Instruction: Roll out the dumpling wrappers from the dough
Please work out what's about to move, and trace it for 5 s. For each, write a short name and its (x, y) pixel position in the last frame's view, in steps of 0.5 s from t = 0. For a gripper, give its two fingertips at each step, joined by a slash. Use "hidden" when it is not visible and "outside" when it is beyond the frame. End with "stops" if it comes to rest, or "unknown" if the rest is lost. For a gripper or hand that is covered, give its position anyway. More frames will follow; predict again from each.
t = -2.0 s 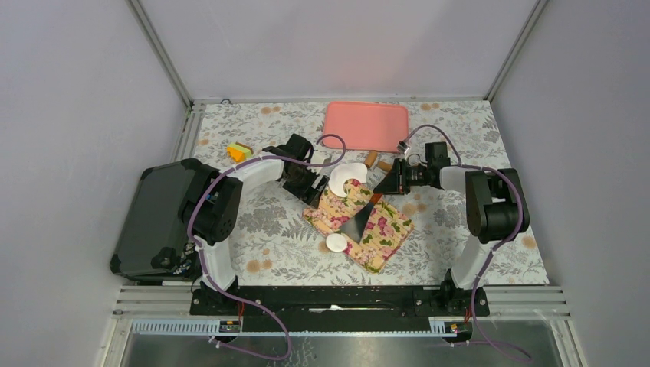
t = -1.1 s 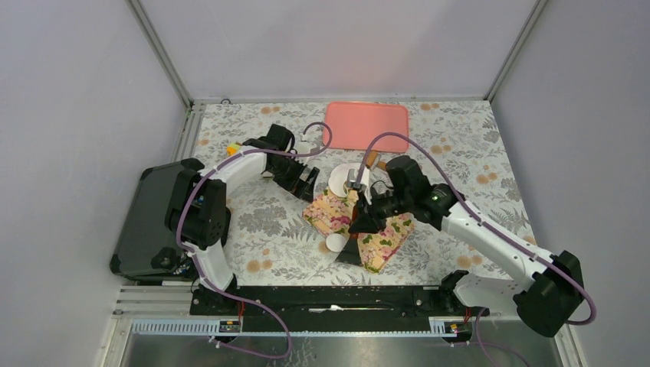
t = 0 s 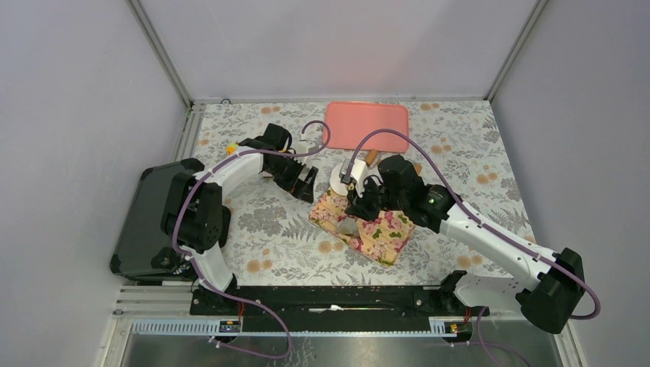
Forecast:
metal scraper with wooden handle: (352, 218) (356, 208) (359, 197) (365, 192) (372, 187) (372, 193) (373, 200) (370, 200) (366, 200) (363, 205) (361, 209)
robot's left gripper: (296, 189)/(313, 201) (297, 189)/(313, 201) (298, 190)/(314, 201) (305, 196)/(321, 209) (308, 194)/(324, 206) (313, 193)/(324, 200) stops
robot's right gripper: (346, 210)/(347, 206) (351, 202)/(352, 198) (354, 187)/(356, 182) (383, 162)/(385, 161) (378, 165)/(379, 164) (375, 174)/(376, 174) (376, 179)/(377, 179) (376, 183)/(377, 184) (373, 177)/(374, 177) (367, 183)/(368, 184) (366, 189)/(367, 189)

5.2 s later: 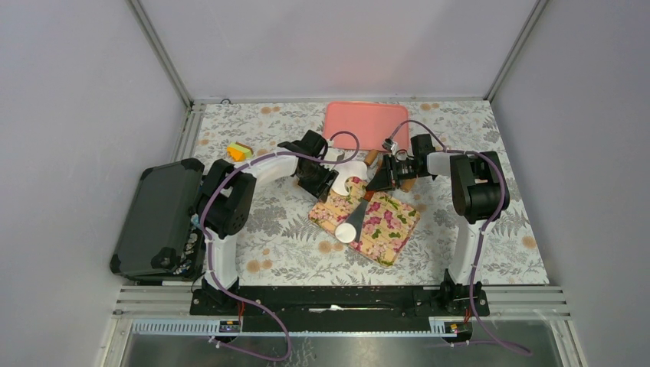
round white dough wrapper: (345, 232) (343, 228) (340, 222) (340, 219) (341, 220) (339, 222) (335, 223) (330, 222) (324, 217) (325, 206) (336, 182)
metal scraper with wooden handle: (361, 211) (360, 207) (359, 202) (361, 195) (365, 194) (365, 203) (357, 208) (351, 207) (344, 203) (347, 193) (360, 173)
robot's left gripper: (316, 194)/(326, 200) (314, 193)/(325, 200) (309, 184)/(323, 193) (305, 179)/(320, 189) (305, 183)/(321, 192) (308, 186)/(323, 196) (308, 189)/(324, 199) (309, 189)/(324, 199) (308, 188)/(323, 198) (300, 179)/(317, 188) (285, 169)/(303, 176)
robot's right gripper: (366, 189)/(367, 190) (367, 185)/(368, 186) (370, 183)/(370, 185) (373, 179)/(372, 181) (377, 175)/(377, 176) (372, 185)/(373, 185) (362, 186)/(362, 187) (355, 187)/(356, 188) (350, 184)/(351, 185) (355, 176)/(355, 178) (371, 163)/(371, 165)

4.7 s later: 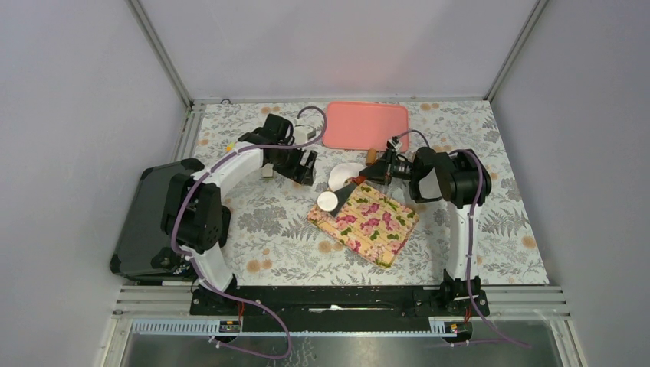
round white dough wrapper: (327, 201) (343, 169) (358, 137) (366, 123) (359, 122) stops
metal scraper with wooden handle: (350, 189) (366, 162) (381, 135) (386, 120) (378, 117) (375, 116) (384, 115) (397, 128) (407, 151) (418, 175) (417, 184)
robot's left gripper: (295, 174)/(312, 183) (283, 167)/(301, 174) (282, 168)/(300, 175) (281, 171)/(299, 178) (281, 171)/(299, 178) (281, 173)/(298, 180) (282, 173)/(299, 181) (279, 170)/(299, 179) (268, 169)/(289, 181) (266, 177)/(287, 191) (267, 177)/(287, 190)
robot's right gripper: (360, 172)/(360, 174) (380, 155)/(380, 157) (398, 121)/(398, 123) (405, 110)/(406, 112) (390, 106)/(391, 108) (389, 103)/(391, 105) (396, 100)/(399, 102) (423, 95)/(426, 97) (448, 155)/(450, 156) (442, 165)/(444, 167) (435, 172)/(444, 183)

